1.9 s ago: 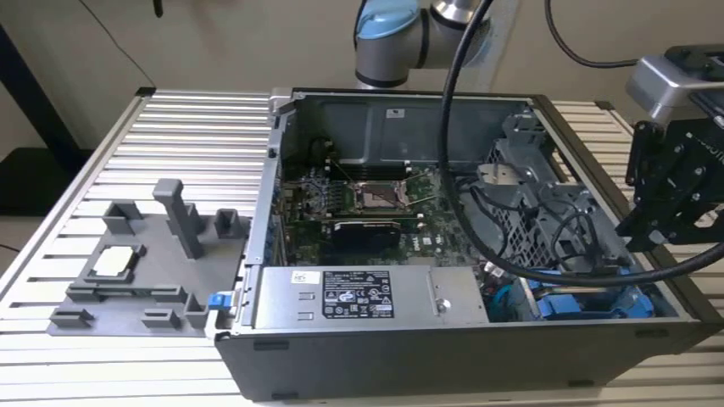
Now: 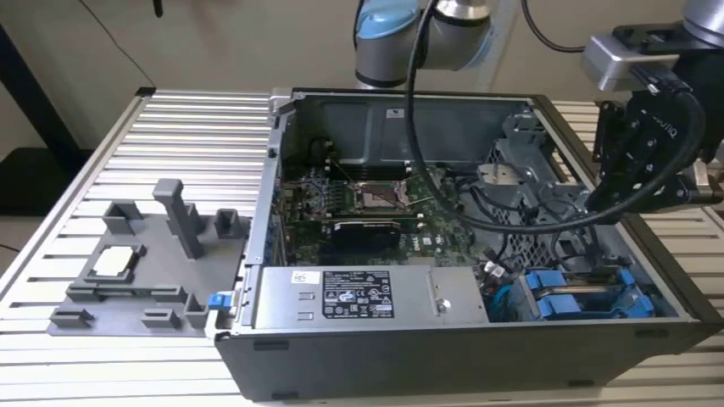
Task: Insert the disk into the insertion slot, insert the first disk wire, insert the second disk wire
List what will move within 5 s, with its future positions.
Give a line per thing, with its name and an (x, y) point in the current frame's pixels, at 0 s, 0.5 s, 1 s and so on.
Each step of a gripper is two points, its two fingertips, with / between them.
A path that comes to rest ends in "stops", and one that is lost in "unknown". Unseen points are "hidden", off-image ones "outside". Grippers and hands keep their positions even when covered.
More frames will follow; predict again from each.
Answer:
gripper: (594, 205)/(602, 217) (575, 205)/(582, 217) (566, 205)/(573, 217) (560, 204)/(567, 216) (556, 204)/(563, 216) (546, 205)/(553, 217) (537, 206)/(544, 218) (531, 204)/(537, 216) (528, 202)/(534, 214) stops

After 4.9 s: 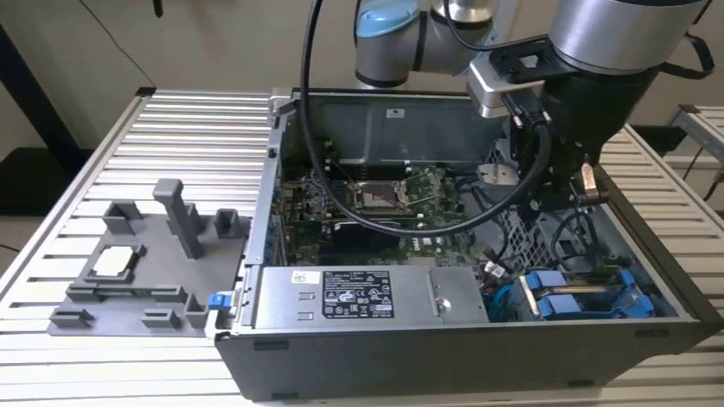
black disk cable: (494, 214) (494, 214) (494, 214) (494, 214) (496, 213) (499, 213) (503, 213) (507, 213) (512, 215) (514, 218) (518, 219)
gripper: (523, 201)/(530, 213) (523, 201)/(529, 213) (522, 202)/(529, 214) (522, 204)/(529, 216) (525, 205)/(531, 215) (526, 208)/(529, 213) (531, 213)/(533, 217) (540, 222)/(542, 227) (548, 233)/(551, 238) (552, 239)/(555, 244) (553, 240)/(556, 245)

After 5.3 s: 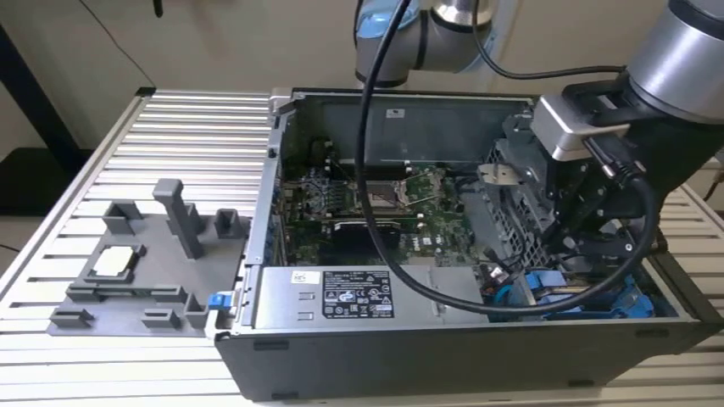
black disk cable: (520, 219) (523, 219) (525, 219) (525, 219) (527, 220) (532, 222) (537, 223) (542, 225) (546, 226) stops
gripper: (555, 241)/(558, 246) (564, 243)/(567, 248) (565, 244)/(568, 249) (565, 244)/(568, 249) (567, 245)/(570, 250) (574, 249)/(577, 255) (576, 255)/(579, 260) (578, 260)/(581, 266) (587, 261)/(590, 266) stops

